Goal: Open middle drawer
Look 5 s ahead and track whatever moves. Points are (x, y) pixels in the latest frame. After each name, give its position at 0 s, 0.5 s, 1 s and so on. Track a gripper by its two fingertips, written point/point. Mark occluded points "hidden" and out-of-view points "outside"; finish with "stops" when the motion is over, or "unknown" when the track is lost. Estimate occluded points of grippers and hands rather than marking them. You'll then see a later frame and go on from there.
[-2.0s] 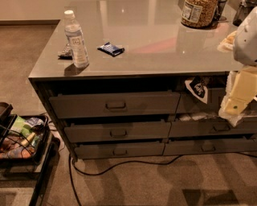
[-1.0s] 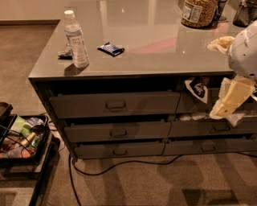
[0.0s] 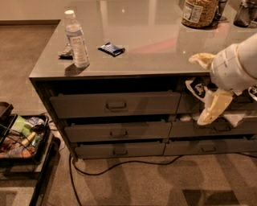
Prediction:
robot gripper: (190, 60)/(199, 123) (176, 83)/(178, 140) (169, 94)/(170, 147) (164, 105)/(164, 156) (155, 120)/(153, 167) (151, 122)/(149, 167) (150, 124)/(147, 166) (150, 125)/(146, 164) (149, 126)/(144, 161) (147, 123)/(144, 159) (145, 119)/(144, 154)

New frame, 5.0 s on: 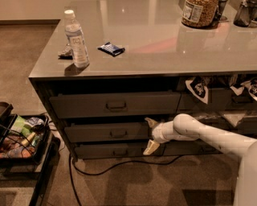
grey drawer with metal handle: (118, 131) (118, 131) (118, 131) (118, 131) (118, 131) (118, 131) (118, 131) (118, 133) (118, 135) (118, 135) (118, 138)
robot gripper: (145, 119)/(144, 154) (145, 118)/(142, 152) (144, 118)/(141, 150) (143, 117)/(139, 146) (141, 119)/(138, 144) (140, 120)/(137, 139) (139, 120)/(137, 136) (139, 123)/(138, 134) (139, 128)/(137, 138) (139, 128)/(138, 139) (139, 132)/(138, 142)

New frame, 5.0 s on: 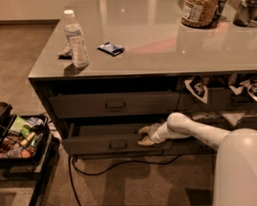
grey drawer with metal handle: (118, 138) (118, 140) (118, 142) (118, 144) (118, 146) (118, 148) stops
robot gripper: (139, 132)/(138, 142) (140, 136)/(140, 147) (141, 140)/(141, 151) (142, 145)/(142, 155) (143, 148)/(143, 160) (144, 150)/(146, 168) (147, 146)/(151, 185) (147, 146)/(153, 187) (151, 147)/(157, 190) (155, 147)/(162, 193) (154, 152)/(160, 188)

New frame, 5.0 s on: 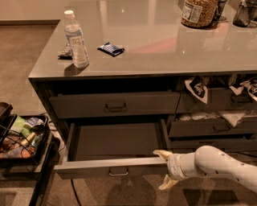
grey drawer with metal handle: (118, 150) (118, 150) (118, 150) (118, 150) (118, 150) (118, 150) (118, 150) (118, 151) (118, 155) (118, 160) (118, 165)
robot gripper: (154, 152)/(160, 188) (153, 160)/(155, 177) (151, 165)/(151, 168) (146, 156)/(147, 159) (143, 146)/(143, 148) (144, 146)/(144, 149) (143, 153)/(145, 156) (142, 155)/(144, 158) (143, 163)/(144, 166) (143, 170)/(144, 173) (145, 177)/(147, 181)

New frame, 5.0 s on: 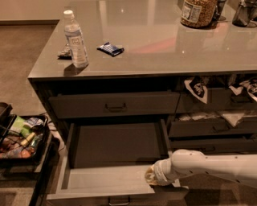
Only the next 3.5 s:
grey drawer with metal handle: (118, 165) (119, 167) (119, 169) stops
robot gripper: (145, 177)/(147, 181) (147, 182)/(148, 185) (146, 187)/(148, 190) (146, 187)/(148, 190) (147, 178)/(149, 180) (153, 169)/(154, 172) (169, 163)/(171, 166) (186, 165)/(187, 168)

